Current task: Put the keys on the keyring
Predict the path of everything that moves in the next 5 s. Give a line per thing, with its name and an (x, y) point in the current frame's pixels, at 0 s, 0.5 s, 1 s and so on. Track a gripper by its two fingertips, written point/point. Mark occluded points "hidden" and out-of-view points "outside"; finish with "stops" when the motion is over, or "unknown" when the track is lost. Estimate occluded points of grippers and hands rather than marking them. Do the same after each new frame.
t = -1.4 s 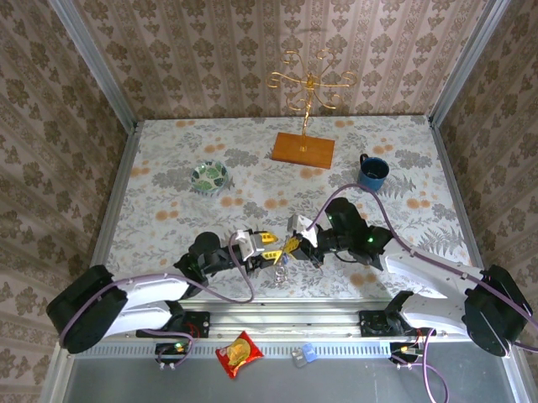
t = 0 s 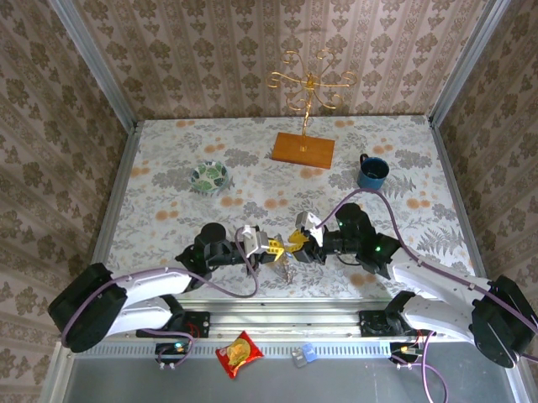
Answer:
robot's right gripper: (287, 249)/(289, 241) (285, 248)/(285, 247) (282, 249)/(282, 248) (294, 254)/(296, 241) (292, 261)/(293, 247) (288, 259)/(289, 249) (290, 256)/(291, 250) (291, 255)/(291, 254) (293, 258)/(293, 257) stops

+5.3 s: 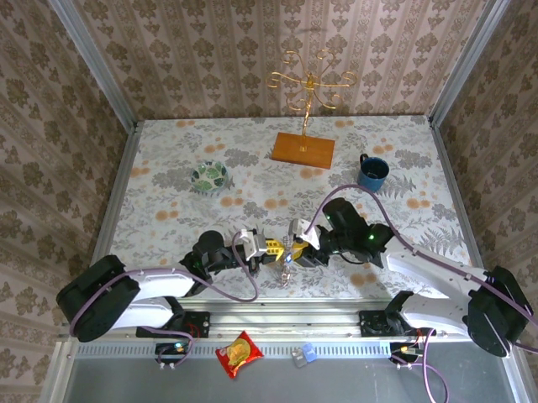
robot's right gripper: (292, 257)/(293, 247) (288, 249)/(288, 248) (290, 248)/(290, 247) (286, 252)/(286, 251) (289, 256)/(289, 245) (289, 251)/(290, 240) (289, 250)/(290, 240) (286, 245)/(286, 244) (288, 248)/(288, 247) stops

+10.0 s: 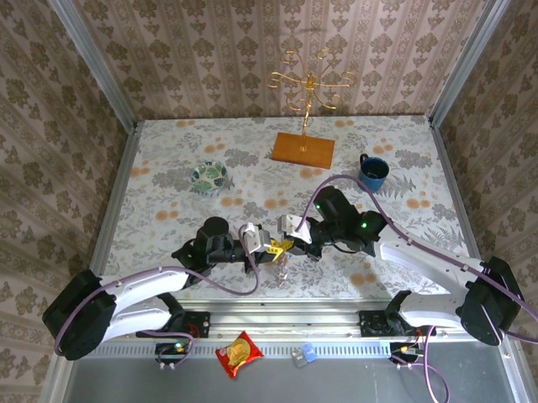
metal keyring disc: (282, 262) (282, 259) (282, 256) (285, 259) (280, 256) (284, 255) (276, 249) (280, 244) (283, 240) stops
key with blue tag: (285, 256) (285, 253) (285, 249) (288, 248) (286, 245) (292, 247) hidden hidden hidden (315, 250) (317, 252)
robot's left gripper: (282, 248)/(282, 249) (282, 247)/(282, 248) (282, 245)/(282, 246) (281, 243)/(281, 244) (280, 244)/(280, 244) (271, 228)/(278, 250) (211, 198)/(235, 211) (190, 203)/(217, 209) (196, 205)/(223, 211) (205, 204)/(230, 212) (213, 210)/(237, 217)
robot's right gripper: (283, 248)/(283, 247) (292, 255)/(293, 243) (285, 253)/(287, 240) (286, 247)/(286, 246) (287, 243)/(287, 242) (292, 240)/(292, 240) (268, 223)/(268, 223) (271, 221)/(271, 220) (308, 247)/(308, 241) (304, 239)/(309, 227) (294, 250)/(304, 246)

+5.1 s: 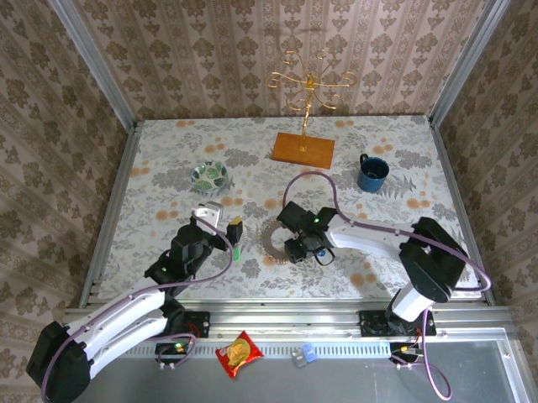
metal keyring disc: (283, 240) (282, 240) (282, 238) (282, 237) (282, 239) (284, 258) (278, 251) (276, 256) (278, 257) stops
key with blue tag: (318, 252) (317, 252) hidden hidden hidden (301, 253) hidden hidden hidden hidden hidden
robot's left gripper: (214, 210)/(238, 217) (214, 209)/(238, 217) (214, 209)/(238, 217) (214, 209)/(238, 216) (224, 206)/(245, 218) (255, 220)/(262, 234) (270, 236)/(273, 247) (273, 241)/(275, 251) (274, 243)/(275, 249) (275, 250)/(276, 251) (275, 249)/(275, 249)
robot's right gripper: (294, 255)/(304, 250) (296, 255)/(302, 253) (297, 256)/(301, 254) (299, 253)/(300, 252) (293, 243)/(294, 243) (283, 243)/(283, 242) (277, 242)/(277, 241) (276, 243)/(276, 242) (274, 246)/(274, 245) (275, 252)/(275, 244) (286, 253)/(288, 240)

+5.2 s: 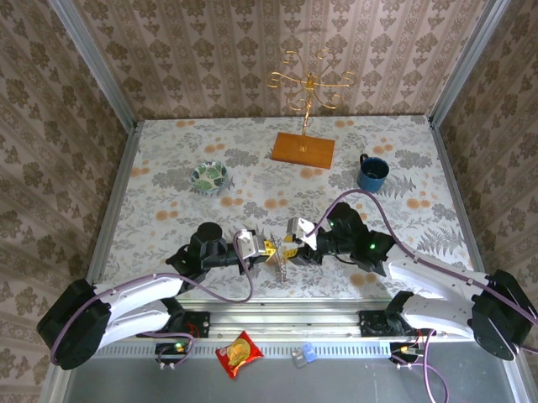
robot's left gripper: (275, 248)/(275, 249) (275, 249)/(275, 250) (274, 245)/(275, 251) (275, 245)/(276, 251) (276, 250)/(276, 251) (276, 249)/(276, 250) (277, 249)/(277, 249) (276, 248)/(277, 249) (276, 249)/(277, 249) (277, 249)/(277, 250) (267, 235)/(268, 236)
robot's right gripper: (284, 253)/(285, 241) (278, 250)/(278, 245) (277, 248)/(277, 247) (277, 250)/(277, 249) (280, 254)/(280, 245) (288, 254)/(289, 245) (283, 252)/(284, 244) (280, 250)/(280, 249) (279, 251)/(279, 250) (279, 251)/(279, 251) (287, 254)/(289, 243)

